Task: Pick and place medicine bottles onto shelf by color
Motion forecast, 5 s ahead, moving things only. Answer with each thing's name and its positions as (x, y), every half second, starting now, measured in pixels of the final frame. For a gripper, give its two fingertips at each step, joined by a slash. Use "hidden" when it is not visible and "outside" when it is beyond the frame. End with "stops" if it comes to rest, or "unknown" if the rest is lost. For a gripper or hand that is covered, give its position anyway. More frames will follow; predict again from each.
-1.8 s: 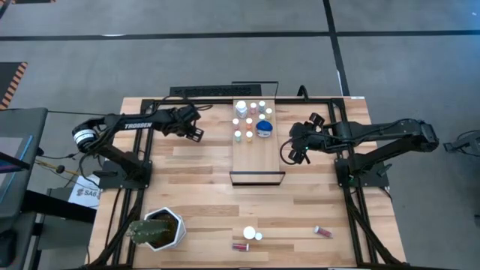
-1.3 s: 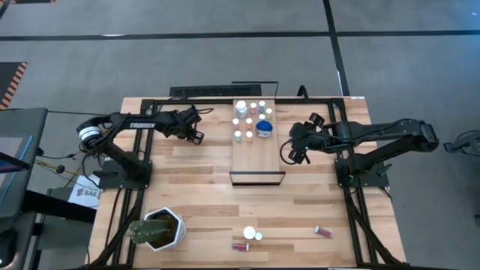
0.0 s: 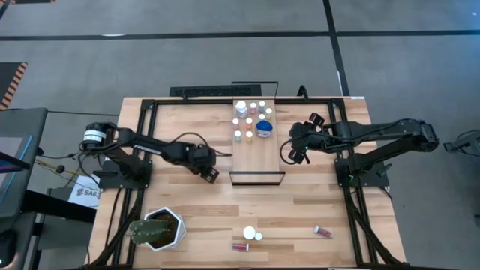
robot's left gripper: (205, 172)/(209, 175) (205, 175)/(210, 179) (206, 166)/(210, 173) (209, 163)/(205, 170) (215, 168)/(207, 171) (213, 170)/(206, 170) (215, 171)/(207, 171) (211, 169)/(208, 170) (206, 166)/(204, 169) (205, 161)/(205, 165) (215, 137)/(216, 141)

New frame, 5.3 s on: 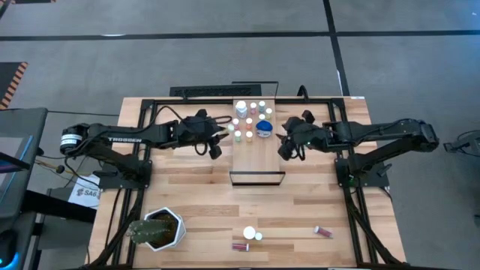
yellow bottle with white cap: (229, 129) (234, 131) (238, 133) (237, 137) (236, 140) (235, 144) (237, 143) (240, 143) hidden (266, 140) (265, 144)
robot's left gripper: (226, 130)/(228, 133) (234, 131)/(235, 135) (236, 133)/(237, 136) (237, 141)/(238, 144) (237, 147)/(237, 151) (237, 147)/(238, 151) (238, 146)/(238, 150) (238, 143)/(238, 149) (237, 142)/(238, 151) (232, 143)/(234, 151) (232, 141)/(234, 150)
robot's right gripper: (276, 134)/(282, 125) (268, 123)/(276, 115) (263, 121)/(270, 115) (257, 129)/(262, 123) (240, 143)/(243, 135) (236, 147)/(239, 138) (237, 146)/(238, 140) (237, 145)/(239, 140) (249, 142)/(252, 137) (265, 140)/(268, 135) (263, 146)/(266, 141)

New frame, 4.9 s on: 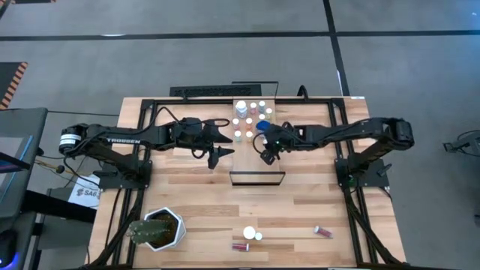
robot's left gripper: (233, 142)/(234, 150) (232, 140)/(234, 149) (232, 139)/(234, 148) (232, 139)/(234, 148) (231, 137)/(234, 146) (230, 135)/(233, 144) (228, 126)/(231, 134) (227, 123)/(229, 132) (226, 116)/(229, 125) stops
robot's right gripper: (263, 145)/(267, 140) (261, 146)/(264, 142) (260, 147)/(264, 141) (267, 146)/(273, 137) (292, 148)/(296, 139) (306, 190)/(312, 184) (322, 231)/(325, 222) (322, 238)/(326, 230) (325, 238)/(329, 227) (323, 239)/(327, 230) (320, 236)/(323, 231)

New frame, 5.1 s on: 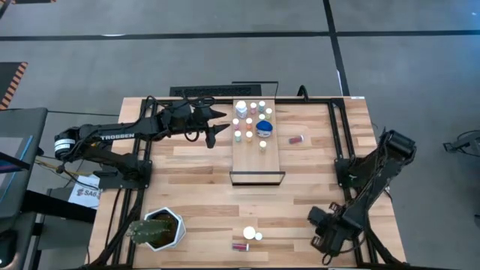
red bottle with white cap: hidden hidden hidden (261, 140) (247, 140) (233, 140) (235, 140) (237, 140) (238, 144) (239, 146) hidden
robot's left gripper: (226, 115)/(229, 124) (232, 130)/(230, 140) (234, 136)/(231, 147) (234, 131)/(233, 147) (234, 131)/(233, 147) (233, 132)/(233, 144) (233, 138)/(233, 143) (233, 137)/(233, 142) (238, 139)/(239, 144) (243, 145)/(244, 150) (239, 147)/(241, 151)
robot's right gripper: (319, 232)/(321, 227) (323, 190)/(326, 186) (294, 157)/(297, 152) (256, 149)/(257, 143) (240, 149)/(240, 144) (237, 148)/(237, 142) (238, 148)/(238, 142) (255, 150)/(254, 137) (273, 138)/(274, 126) (274, 148)/(277, 137) (275, 150)/(278, 140)

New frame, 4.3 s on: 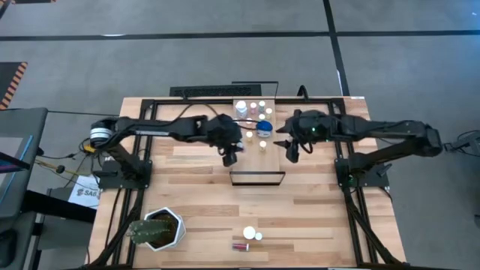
robot's left gripper: (241, 143)/(242, 148) (241, 146)/(242, 150) (237, 144)/(239, 149) (241, 146)/(242, 150) (239, 145)/(241, 151) (241, 140)/(243, 148) (244, 149)/(244, 157) (228, 145)/(228, 153) (197, 123)/(199, 132) stops
robot's right gripper: (273, 143)/(276, 132) (275, 149)/(278, 139) (274, 150)/(277, 139) (274, 150)/(277, 140) (274, 150)/(277, 140) (278, 149)/(282, 139) (294, 143)/(300, 134) (293, 133)/(302, 131) (292, 143)/(298, 135) (294, 142)/(297, 132) (293, 145)/(294, 137)

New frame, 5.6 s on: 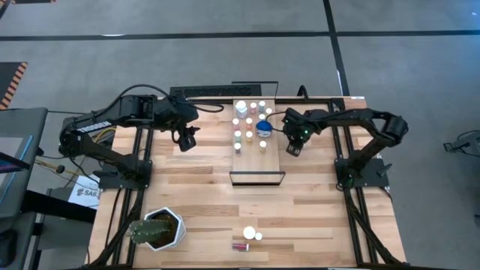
pink bottle with white cap: hidden hidden hidden (280, 99) (263, 107) (246, 114) (240, 118) (234, 121) (230, 124) stops
robot's left gripper: (195, 119)/(199, 128) (197, 117)/(201, 127) (220, 118)/(223, 128) (241, 121)/(242, 133) (232, 118)/(233, 129) (231, 111)/(233, 130) (229, 114)/(229, 133) (229, 116)/(228, 134) (230, 117)/(228, 136) (229, 119)/(228, 133) (229, 123)/(229, 130)
robot's right gripper: (295, 148)/(298, 143) (295, 140)/(297, 136) (287, 116)/(290, 112) (281, 96)/(283, 90) (274, 104)/(275, 97) (249, 117)/(248, 109) (242, 122)/(241, 113) (237, 122)/(236, 113) (233, 125)/(232, 116) stops

